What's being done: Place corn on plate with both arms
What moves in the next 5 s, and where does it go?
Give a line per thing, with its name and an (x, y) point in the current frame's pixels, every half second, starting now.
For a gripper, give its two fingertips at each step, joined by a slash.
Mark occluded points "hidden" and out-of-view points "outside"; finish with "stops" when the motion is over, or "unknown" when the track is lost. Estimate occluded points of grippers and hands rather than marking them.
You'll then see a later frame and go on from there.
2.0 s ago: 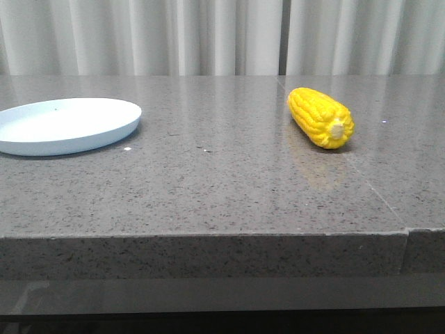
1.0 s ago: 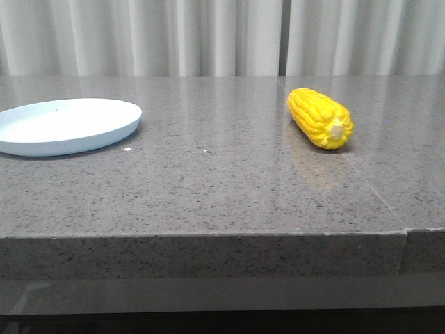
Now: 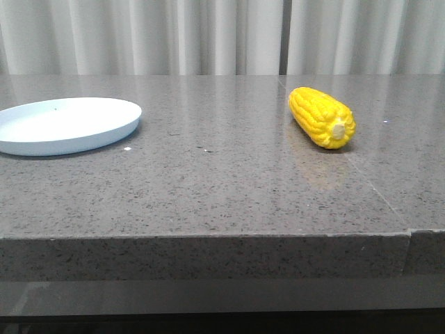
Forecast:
light blue plate: (61, 126) (61, 126) (61, 126) (61, 126) (61, 126) (61, 126) (64, 124) (75, 117) (142, 85) (186, 126) (188, 131)
left gripper: outside outside outside outside outside (1, 118)/(6, 115) (6, 133)/(15, 132) (7, 107)/(16, 107) (70, 68)/(79, 68) (114, 116)/(125, 115) (110, 117)/(135, 111)

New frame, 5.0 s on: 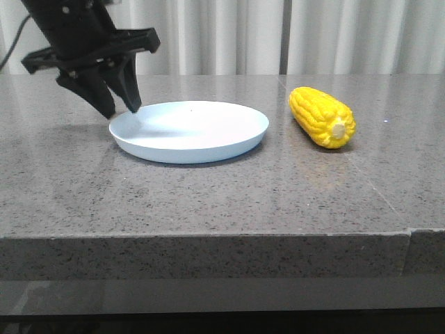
yellow corn cob: (321, 118) (321, 118) (321, 118) (321, 118) (321, 118) (321, 118) (321, 118) (324, 115) (278, 113) (218, 114) (181, 116)
right gripper: outside outside outside outside outside outside (295, 104)/(346, 110) (300, 116)/(340, 111) (252, 113)/(295, 110) (192, 112)/(238, 113) (155, 104)/(204, 113)

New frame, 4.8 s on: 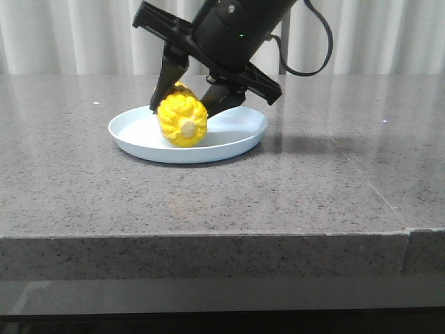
right gripper: (154, 111)/(202, 115) (159, 91)/(208, 109) (184, 35)/(227, 57) outside outside outside outside outside outside outside outside

